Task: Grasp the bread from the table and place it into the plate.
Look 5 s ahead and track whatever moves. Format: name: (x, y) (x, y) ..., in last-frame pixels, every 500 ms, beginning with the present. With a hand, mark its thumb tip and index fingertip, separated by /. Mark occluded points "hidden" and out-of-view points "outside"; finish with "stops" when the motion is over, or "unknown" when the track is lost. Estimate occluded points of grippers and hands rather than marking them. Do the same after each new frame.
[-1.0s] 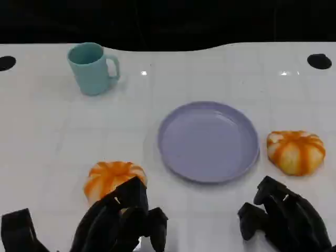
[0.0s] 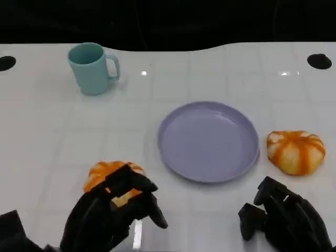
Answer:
orange-striped bread bun: (116, 186) (116, 186) (116, 186) (116, 186) (117, 184) (117, 180) (120, 172) (150, 145) (180, 119) (187, 133) (194, 147)
left robot hand: (165, 227)/(156, 189) (140, 223)/(154, 160) (121, 222)/(147, 160) (115, 218)/(139, 166) (116, 212)/(136, 169) (119, 202)/(136, 169) (124, 193)/(136, 165) (153, 168)/(164, 137) (181, 142)/(192, 110) (186, 150)/(203, 111) (190, 157)/(215, 113)

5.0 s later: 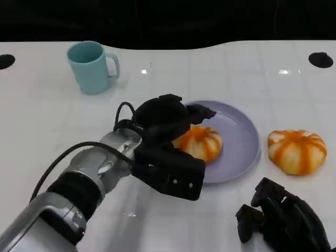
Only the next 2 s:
left robot hand: (190, 157)/(215, 113) (190, 164)/(206, 126) (173, 182)/(176, 154) (160, 222)/(147, 186) (160, 240)/(146, 203)

